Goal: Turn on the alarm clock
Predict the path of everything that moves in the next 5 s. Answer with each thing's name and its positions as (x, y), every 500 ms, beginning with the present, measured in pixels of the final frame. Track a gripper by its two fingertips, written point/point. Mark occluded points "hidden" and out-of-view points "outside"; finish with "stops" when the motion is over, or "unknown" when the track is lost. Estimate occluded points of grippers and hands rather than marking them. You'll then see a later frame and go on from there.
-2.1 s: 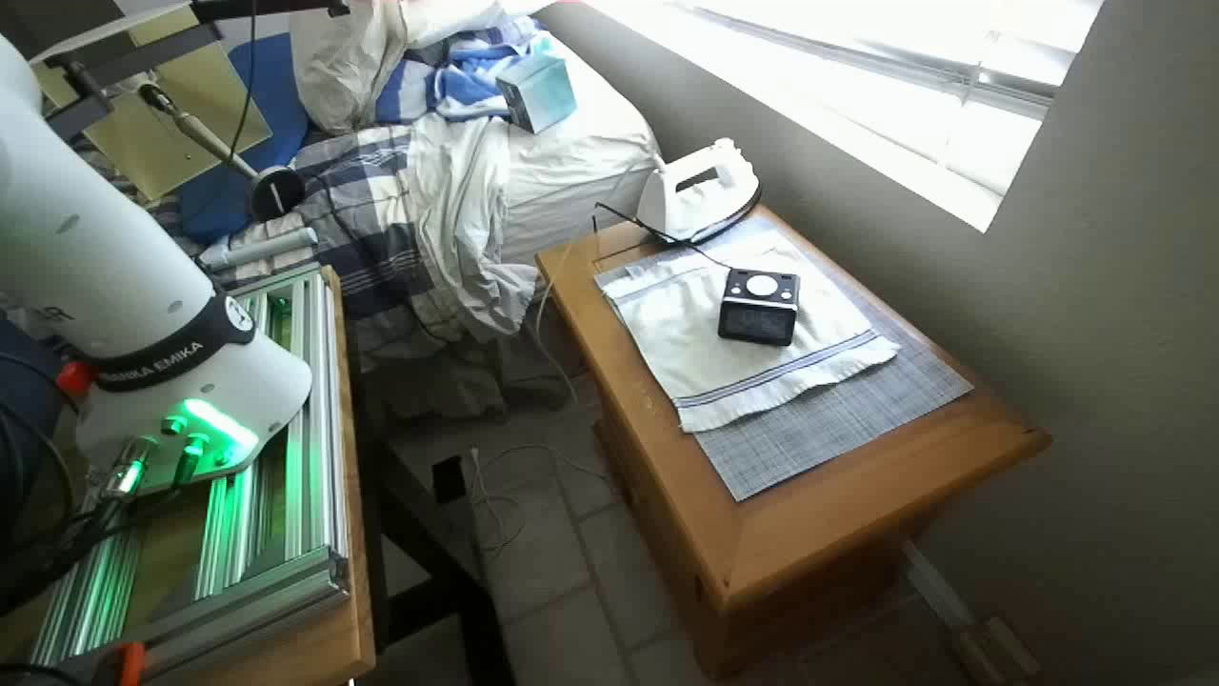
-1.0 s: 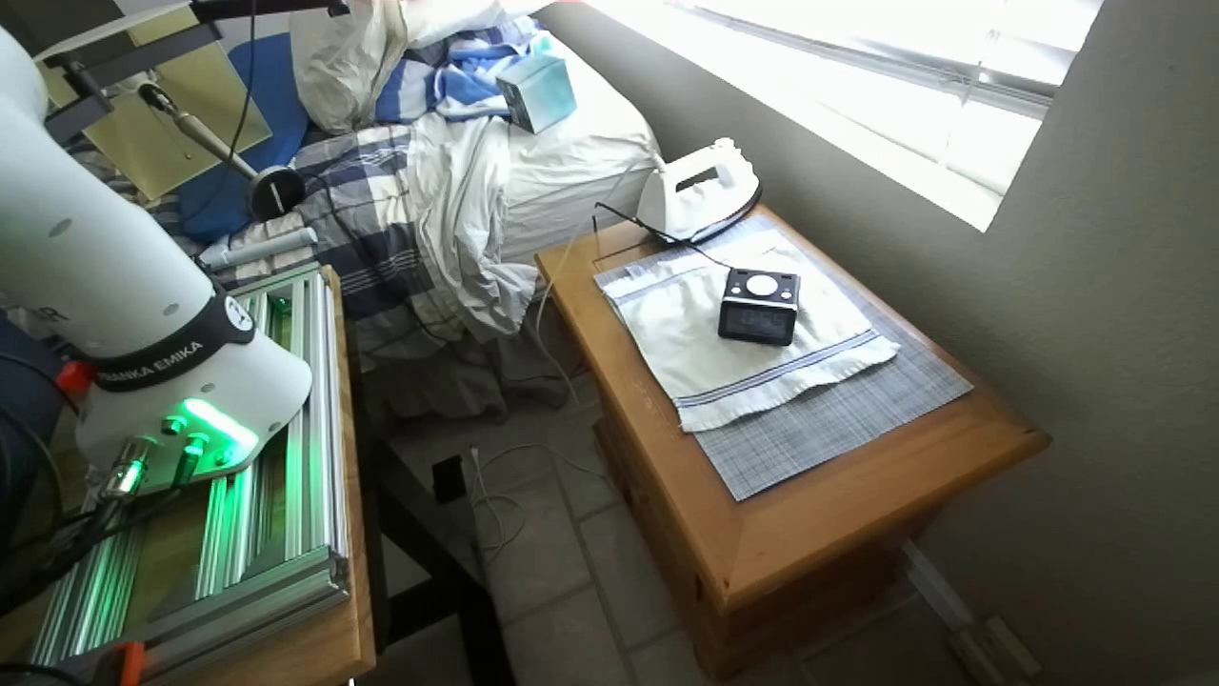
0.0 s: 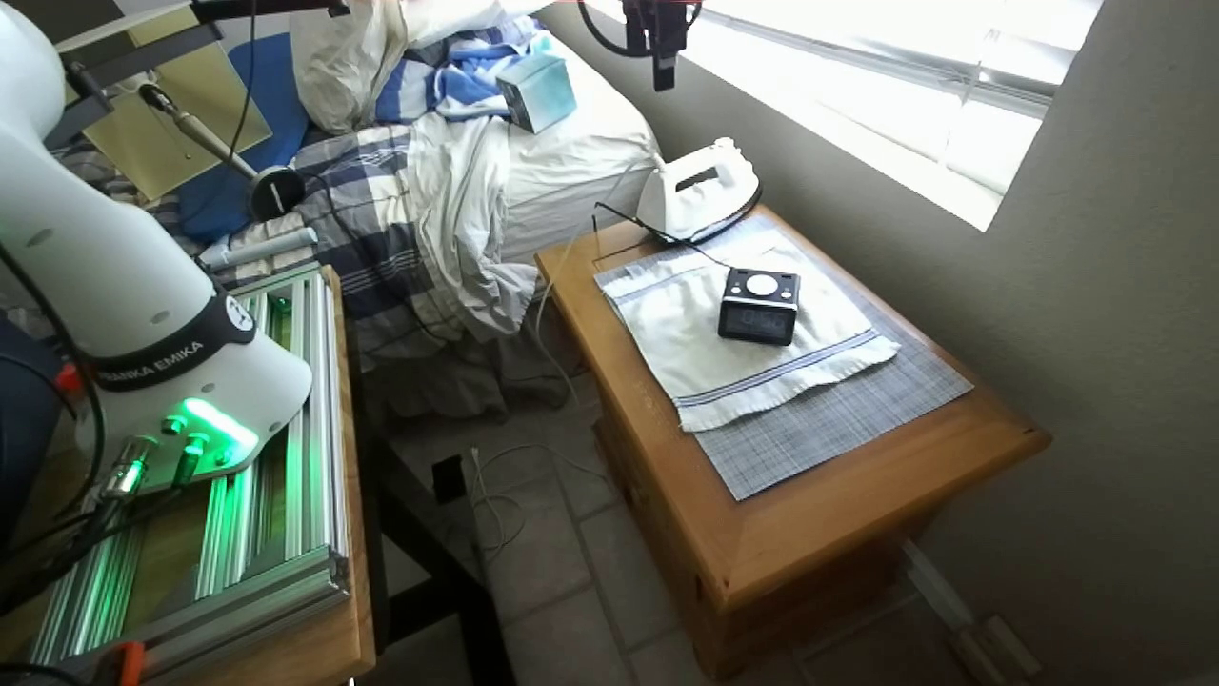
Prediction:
gripper: (665, 89)/(640, 54) (725, 159)/(704, 119) (725, 161)/(704, 121) (724, 163)/(703, 122) (716, 160)/(706, 134) (734, 175)/(733, 170) (758, 222)/(758, 221) (757, 221)/(757, 220) (750, 234)/(750, 234) (743, 254)/(743, 254) (742, 265)/(742, 265)

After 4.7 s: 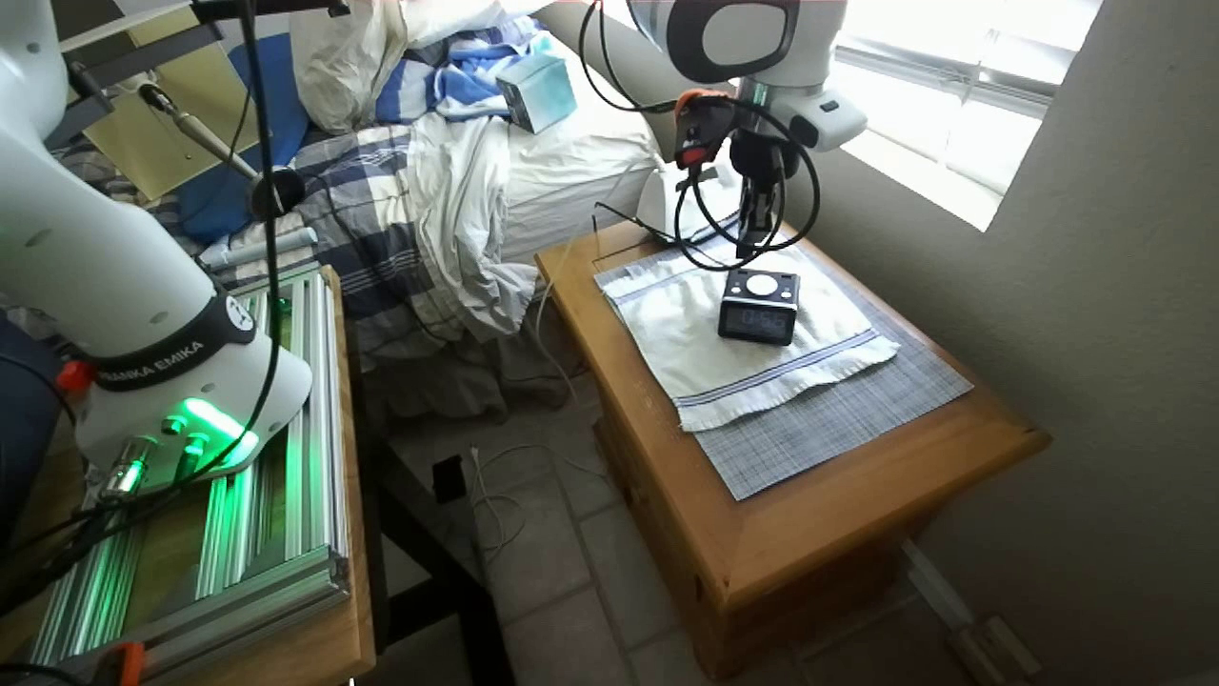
gripper: (742, 258)/(742, 258) (746, 269)/(746, 268) (751, 274)/(751, 273) (753, 276)/(753, 276) (758, 277)/(758, 277) (763, 279)/(763, 279) (766, 287)/(766, 287) (761, 292)/(761, 292) (746, 294)/(747, 294) (744, 293)/(744, 292) (767, 282)/(767, 281)

